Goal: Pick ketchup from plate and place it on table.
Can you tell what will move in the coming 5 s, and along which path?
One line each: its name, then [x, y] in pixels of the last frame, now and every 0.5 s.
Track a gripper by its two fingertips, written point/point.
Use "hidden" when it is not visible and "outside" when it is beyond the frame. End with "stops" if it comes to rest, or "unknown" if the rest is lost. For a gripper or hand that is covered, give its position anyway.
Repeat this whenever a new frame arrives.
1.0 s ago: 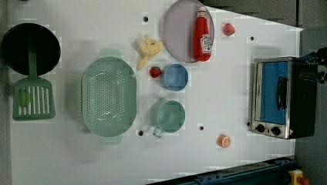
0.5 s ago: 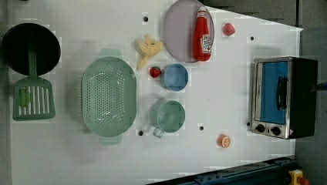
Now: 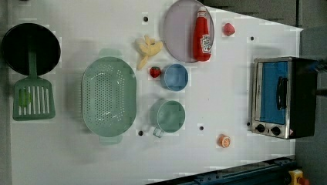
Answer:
red ketchup bottle: [202, 36] [202, 36] [202, 36] [202, 36] [199, 36] [197, 34] [202, 29] [224, 20] [248, 37] [269, 55] [241, 76]
black robot gripper: [310, 68]/[315, 92] [248, 63]/[264, 77] [225, 51]/[241, 59] [209, 48]/[225, 54] [193, 49]/[207, 53] [187, 48]/[200, 50] [193, 44]/[206, 47] [213, 36]/[227, 39] [234, 53]/[249, 56] [254, 72]/[269, 74] [229, 90]/[244, 92]

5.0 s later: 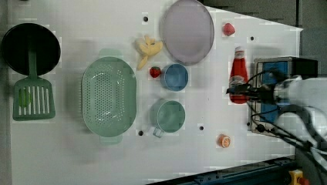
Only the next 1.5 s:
red ketchup bottle: [239, 78] [214, 92] [211, 92] [211, 92]
black robot gripper: [227, 91]/[242, 94] [211, 97]/[226, 104] [235, 83]/[250, 95] [284, 63]/[298, 85]

